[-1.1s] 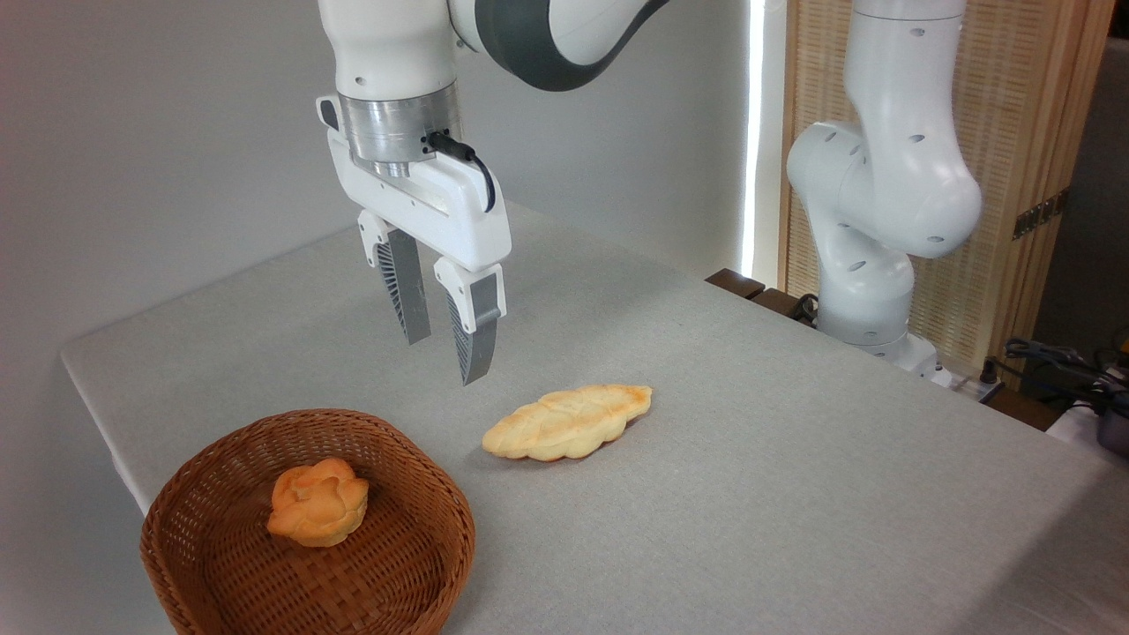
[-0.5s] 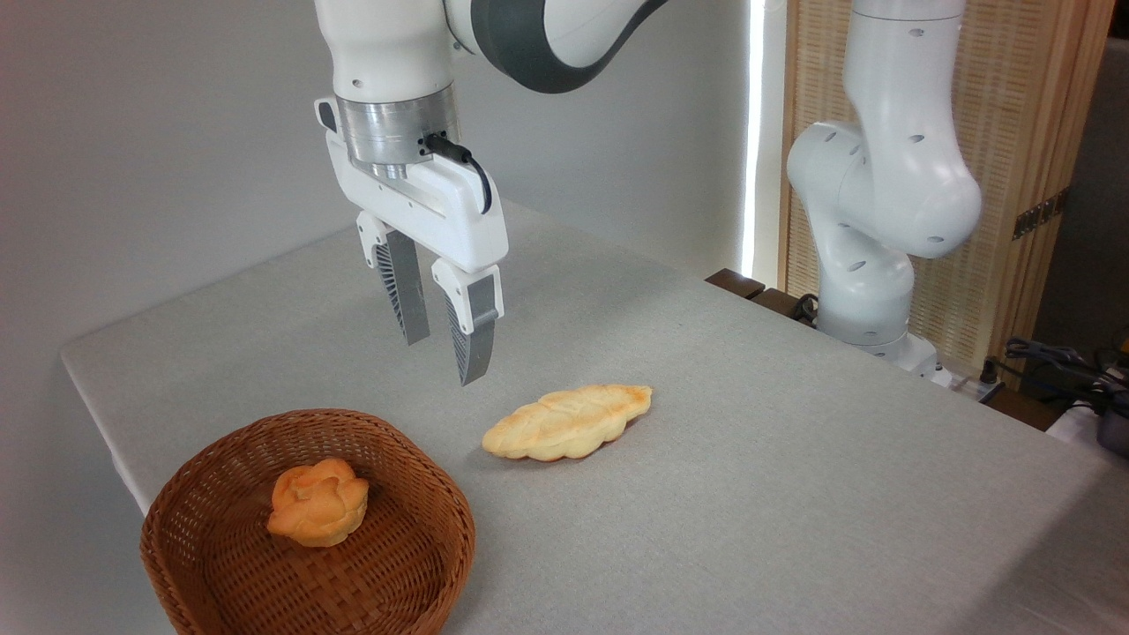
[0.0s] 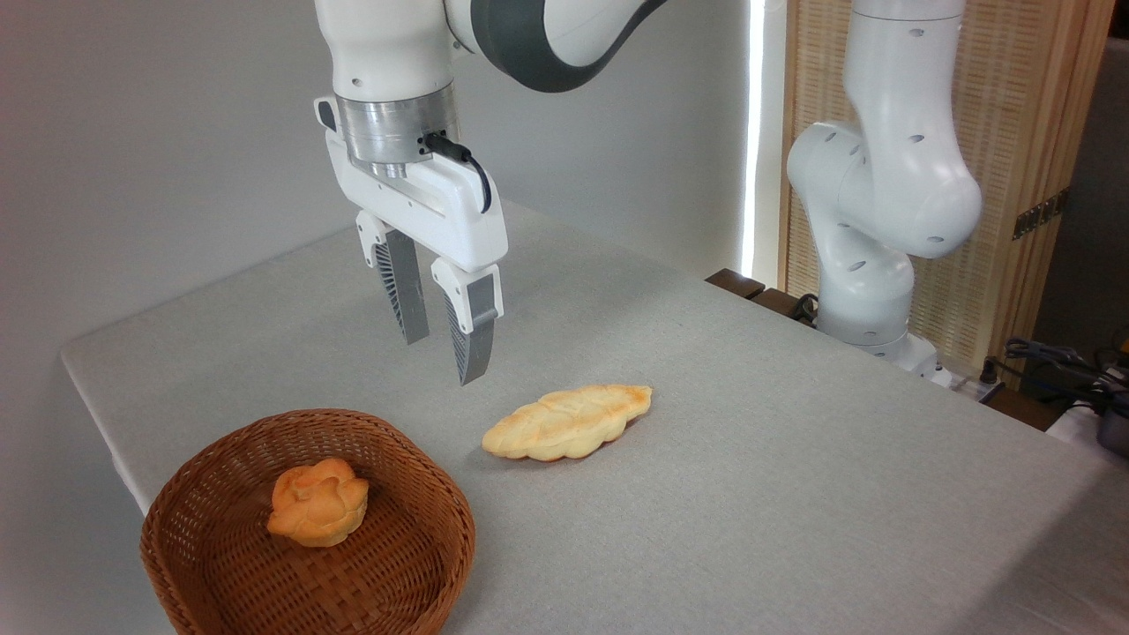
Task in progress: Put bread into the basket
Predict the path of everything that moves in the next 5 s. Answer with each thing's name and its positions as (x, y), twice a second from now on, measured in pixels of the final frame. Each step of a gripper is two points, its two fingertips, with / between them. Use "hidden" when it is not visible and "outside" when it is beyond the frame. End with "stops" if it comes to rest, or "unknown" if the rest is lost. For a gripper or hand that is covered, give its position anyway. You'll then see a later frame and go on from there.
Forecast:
long pale bread: (568, 422) (568, 422) (568, 422) (568, 422) (568, 422) (568, 422) (567, 423) (536, 414) (452, 420) (347, 439) (320, 507)
robot gripper: (418, 340)/(473, 381) (418, 342)/(473, 382) (457, 360)/(504, 401) (505, 382)/(543, 424) (537, 399)/(569, 441) (541, 407)/(573, 449) (542, 417)/(567, 450) (517, 413)/(532, 434) (432, 413)/(451, 438) (322, 424)/(349, 458) (273, 421)/(315, 471)

